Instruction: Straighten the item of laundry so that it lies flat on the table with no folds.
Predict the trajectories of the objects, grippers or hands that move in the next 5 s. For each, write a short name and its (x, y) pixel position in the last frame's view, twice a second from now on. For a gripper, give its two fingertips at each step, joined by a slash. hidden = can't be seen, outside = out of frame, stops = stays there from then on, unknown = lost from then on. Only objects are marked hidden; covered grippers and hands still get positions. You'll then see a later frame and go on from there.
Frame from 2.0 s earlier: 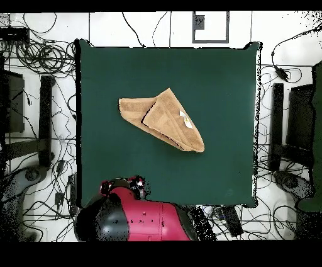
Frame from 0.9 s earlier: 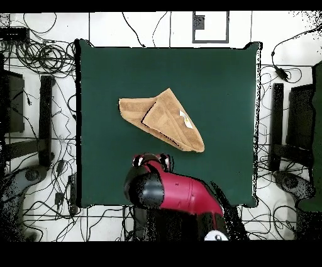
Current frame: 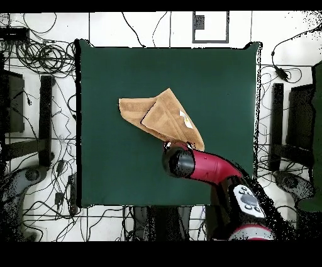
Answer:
gripper: (174, 143)/(183, 144) (158, 142)/(168, 142) (142, 142)/(152, 142) (143, 140)/(152, 140) (165, 135)/(175, 137) (173, 140)/(182, 142) (171, 141)/(180, 142) (164, 138)/(174, 139) (150, 138)/(160, 138) (153, 125)/(163, 125) (159, 120)/(170, 120)

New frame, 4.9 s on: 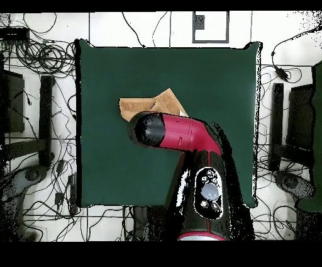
gripper: (159, 120)/(169, 120) (161, 118)/(172, 118) (173, 102)/(184, 103) (172, 83)/(183, 83) (165, 82)/(175, 82) (149, 82)/(159, 81) (137, 82)/(148, 81) (141, 90)/(152, 89) (145, 100)/(155, 100) (147, 107)/(157, 107) (146, 112)/(156, 111)

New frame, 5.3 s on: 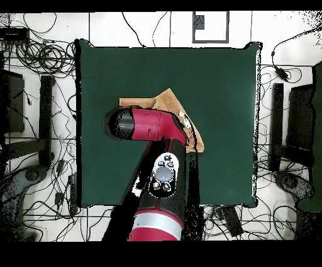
gripper: (144, 114)/(154, 113) (143, 113)/(154, 113) (146, 112)/(156, 112) (149, 119)/(159, 118) (150, 126)/(159, 125) (147, 129)/(156, 130) (140, 130)/(148, 131) (139, 131)/(147, 133) (140, 130)/(148, 132) (139, 125)/(148, 127) (140, 121)/(149, 123)

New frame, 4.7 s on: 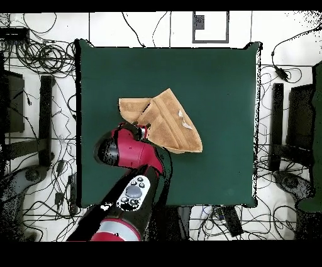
gripper: (140, 122)/(149, 124) (140, 121)/(149, 123) (140, 121)/(149, 123) (140, 121)/(150, 123) (150, 121)/(160, 123) (149, 123)/(158, 125) (144, 123)/(153, 125) (139, 124)/(148, 126) (137, 124)/(146, 126) stops

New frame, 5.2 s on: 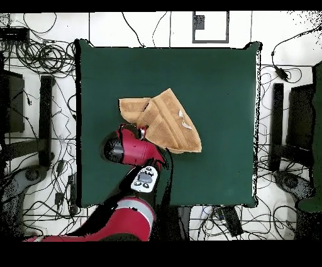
tan towel: (162, 121) (162, 121) (162, 121) (162, 121) (161, 121) (161, 121) (156, 122) (146, 123) (139, 124) stops
gripper: (137, 124)/(146, 126) (137, 123)/(146, 125) (137, 123)/(146, 125) (136, 122)/(146, 124) (136, 122)/(145, 124) (135, 121)/(144, 123) (132, 121)/(142, 122) (114, 120)/(124, 121) (113, 120)/(122, 121) (113, 121)/(123, 123) (118, 124)/(118, 124)

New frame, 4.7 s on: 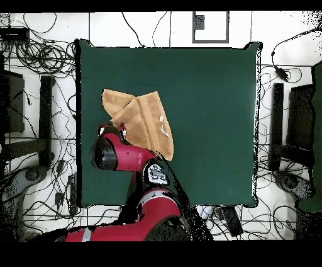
gripper: (113, 121)/(123, 123) (118, 124)/(118, 124) (119, 125)/(119, 125) (121, 129)/(121, 129) (121, 129)/(121, 129) (121, 129)/(121, 129) (118, 129)/(121, 130) (115, 129)/(124, 130) (116, 129)/(126, 130) (117, 130)/(126, 131) (122, 127)/(132, 128)

